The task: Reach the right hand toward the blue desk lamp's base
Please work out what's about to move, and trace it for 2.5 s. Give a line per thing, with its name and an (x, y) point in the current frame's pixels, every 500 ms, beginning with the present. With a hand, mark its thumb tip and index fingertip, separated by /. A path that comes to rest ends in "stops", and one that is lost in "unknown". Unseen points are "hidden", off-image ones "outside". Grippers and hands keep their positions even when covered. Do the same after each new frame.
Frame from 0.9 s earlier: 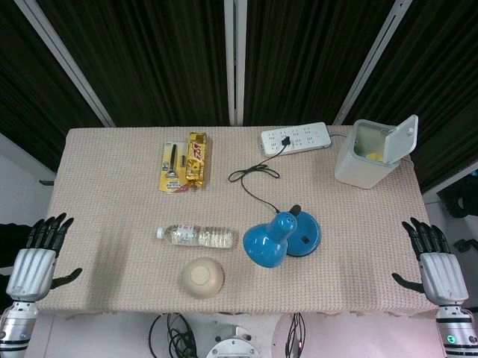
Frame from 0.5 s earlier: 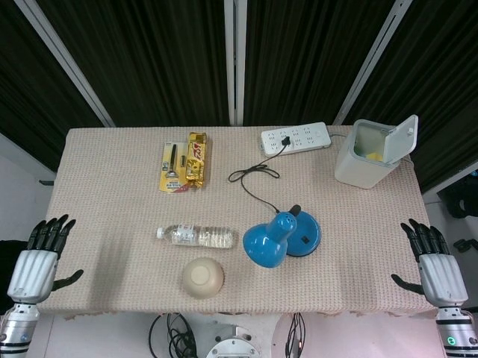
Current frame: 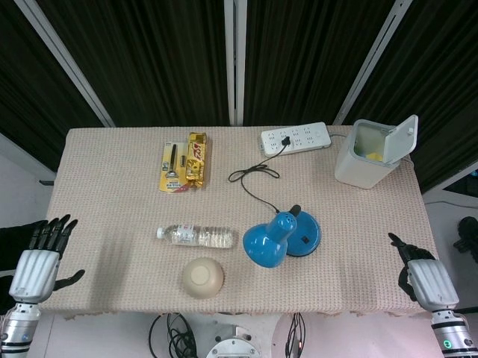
right robot hand: (406, 270)/(389, 233) (360, 270)/(338, 243) (336, 261)/(315, 238) (329, 263)/(304, 239) (329, 264)/(303, 239) (361, 246)/(344, 211)

